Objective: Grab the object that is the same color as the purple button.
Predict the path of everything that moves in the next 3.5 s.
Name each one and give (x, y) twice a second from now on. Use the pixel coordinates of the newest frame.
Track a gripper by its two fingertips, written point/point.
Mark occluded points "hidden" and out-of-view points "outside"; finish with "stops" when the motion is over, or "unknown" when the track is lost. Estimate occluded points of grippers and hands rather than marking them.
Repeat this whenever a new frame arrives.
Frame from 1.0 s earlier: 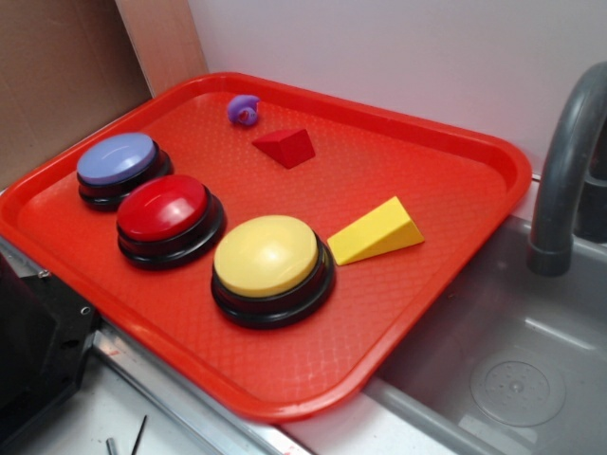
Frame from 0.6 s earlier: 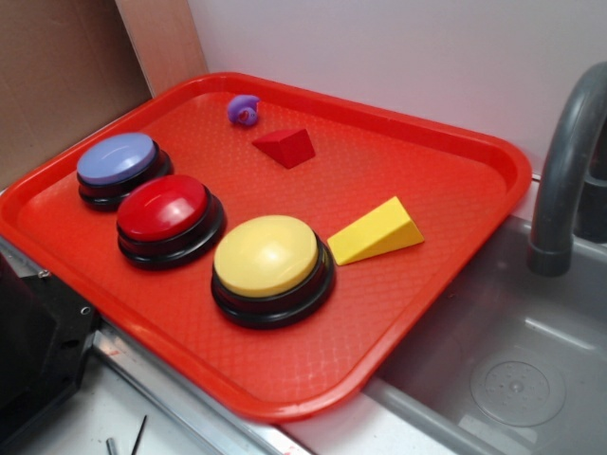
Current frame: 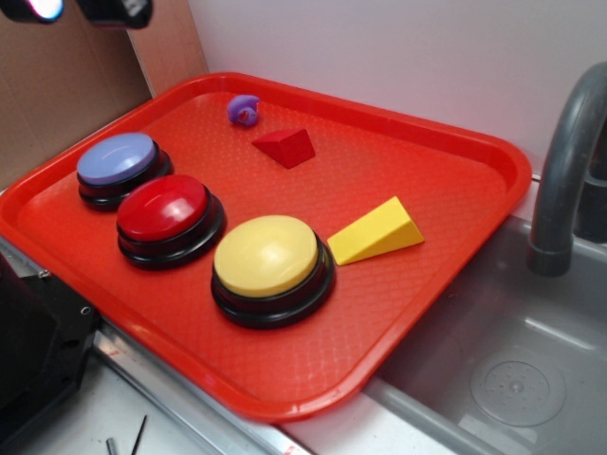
small purple rubber duck: (244, 110) (244, 110) (244, 110) (244, 110) (250, 108) (247, 91) (260, 32) (255, 3)
robot's right gripper: (64, 18)/(136, 18) (156, 56)/(228, 48) (198, 76)/(263, 68) (217, 102)/(277, 96) (223, 112)/(274, 110) (223, 104)/(263, 102) (244, 47)/(289, 50) outside

